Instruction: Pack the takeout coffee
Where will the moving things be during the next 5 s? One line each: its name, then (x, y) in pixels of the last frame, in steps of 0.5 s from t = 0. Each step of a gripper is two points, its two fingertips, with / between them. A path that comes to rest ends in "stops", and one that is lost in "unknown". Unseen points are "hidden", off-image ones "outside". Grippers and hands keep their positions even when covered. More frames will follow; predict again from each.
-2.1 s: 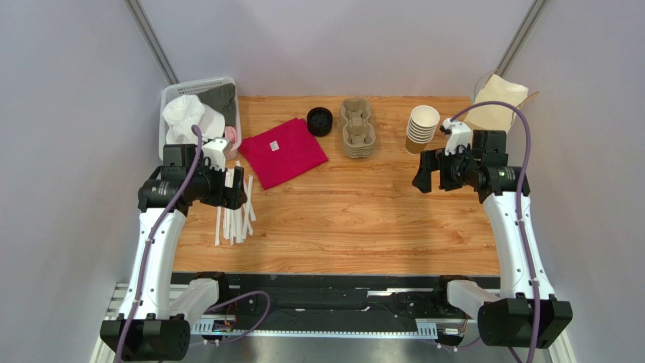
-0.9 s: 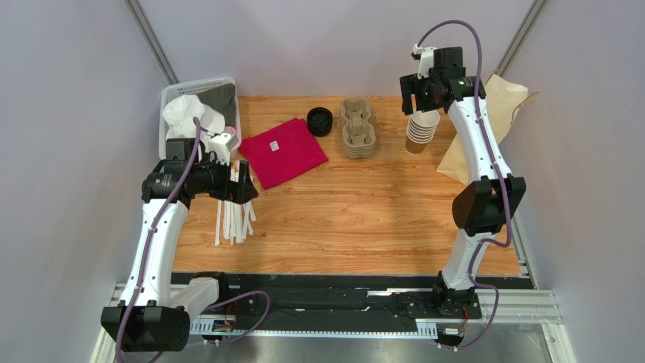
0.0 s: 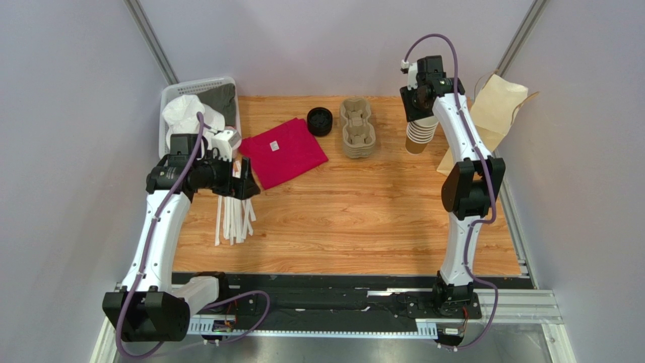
brown paper cup: (423, 122) (424, 120) (426, 115) (424, 107) hidden hidden hidden hidden hidden (330, 213) (330, 213)
robot's left gripper: (237, 185)/(259, 190) (237, 184)/(259, 190) (237, 184)/(259, 189) (237, 184)/(259, 189) (224, 161)/(250, 167) (224, 157)/(250, 160) (224, 158)/(250, 160) (225, 158)/(251, 160) (239, 116)/(264, 118) (286, 99)/(307, 103) (299, 112)/(311, 114)
robot's right gripper: (409, 120)/(418, 118) (415, 119)/(415, 119) (418, 115)/(418, 115) (417, 100)/(418, 99) (361, 154)/(361, 154) (330, 213)/(330, 213) (324, 221)/(325, 220) (324, 231)/(327, 219) (321, 200)/(335, 169) (370, 169)/(394, 147) (370, 173)/(394, 153)

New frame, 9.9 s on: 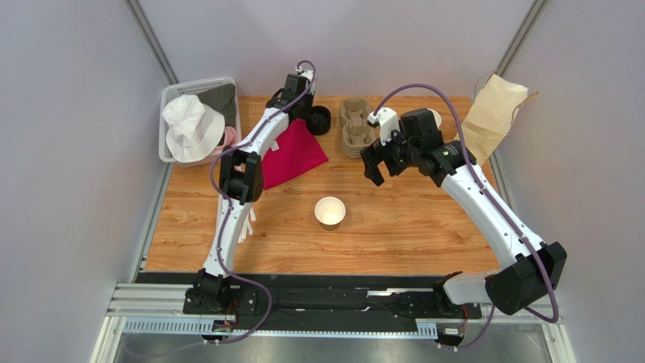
black cup lid: (319, 117) (317, 117) (317, 114) (316, 109) (314, 100) (310, 119) (322, 187) (324, 202) (324, 201) (326, 204) (328, 205)
robot's left gripper: (307, 113)/(310, 113) (309, 113)/(309, 113) (306, 112)/(306, 112) (307, 108)/(307, 108) (306, 100)/(306, 100) (304, 118)/(304, 118) (316, 186)/(316, 186) (324, 205)/(324, 205) (327, 206)/(327, 206) (328, 210)/(328, 210) (331, 213)/(331, 213)
robot's right gripper: (366, 174)/(389, 156) (365, 175)/(388, 156) (365, 175)/(387, 156) (364, 176)/(386, 157) (364, 163)/(388, 145) (373, 158)/(392, 129) (351, 209)/(346, 170) (338, 217)/(333, 187) (329, 220)/(327, 204) (328, 210)/(327, 201) (330, 206)/(330, 203)

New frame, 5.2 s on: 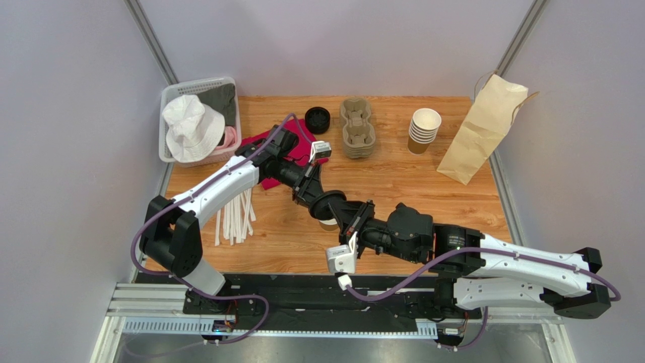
black cup lid: (329, 205) (333, 204) (339, 194) (339, 189) (331, 205) stops
robot's left gripper: (331, 214)/(331, 214) (329, 219)/(333, 211) (303, 194)/(313, 184) (273, 190)/(284, 182) (283, 197)/(292, 187) (284, 196)/(292, 185) (285, 197)/(293, 186) (286, 198)/(294, 186) (289, 201)/(298, 190) stops
robot's right gripper: (330, 204)/(330, 204) (335, 205)/(335, 205) (346, 179)/(346, 178) (341, 184)/(342, 183) (335, 193)/(335, 193) (337, 196)/(337, 196) (334, 194)/(334, 194) (336, 200)/(336, 199) (335, 199)/(336, 198) (335, 199)/(338, 195) (330, 196)/(337, 187)

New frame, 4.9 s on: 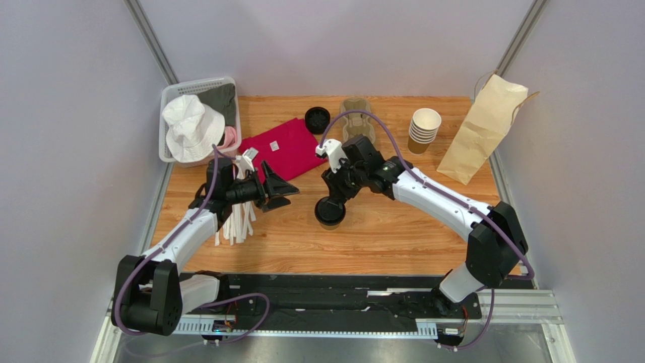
robot's left gripper: (290, 201)/(298, 190) (310, 198)/(313, 196) (329, 205)/(329, 205) (330, 206)/(330, 206) (327, 207)/(327, 207) (327, 207)/(327, 207) (328, 206)/(328, 206) (329, 204)/(329, 204) (327, 201)/(327, 201) (305, 216)/(310, 211) (305, 214)/(315, 202)
robot's right gripper: (331, 197)/(338, 188) (335, 193)/(338, 191) (333, 214)/(333, 214) (332, 210)/(332, 210) (331, 210)/(331, 210) (331, 210)/(331, 210) (332, 207)/(332, 207) (331, 206)/(331, 206) (329, 200)/(330, 200) (341, 192)/(344, 193) (346, 185)/(356, 190)

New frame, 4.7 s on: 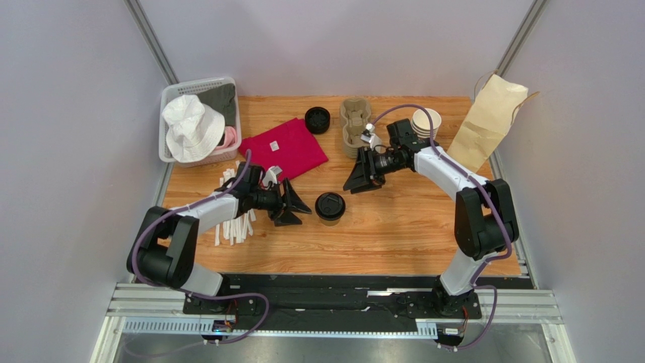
robot's left gripper: (302, 221)/(311, 211) (311, 210)/(320, 198) (331, 194)/(338, 181) (318, 177)/(322, 170) (340, 195)/(340, 195) (337, 202)/(337, 202) (337, 202)/(337, 202) (338, 200)/(338, 200) (337, 178)/(341, 172) (288, 178)/(299, 172) (273, 176)/(284, 168)
robot's right gripper: (343, 188)/(350, 191) (346, 184)/(357, 189) (350, 189)/(363, 197) (354, 188)/(363, 194) (344, 191)/(346, 193) (344, 200)/(344, 200) (343, 201)/(343, 202) (343, 200)/(344, 201) (336, 174)/(343, 175) (341, 212)/(363, 200) (336, 222)/(358, 211)

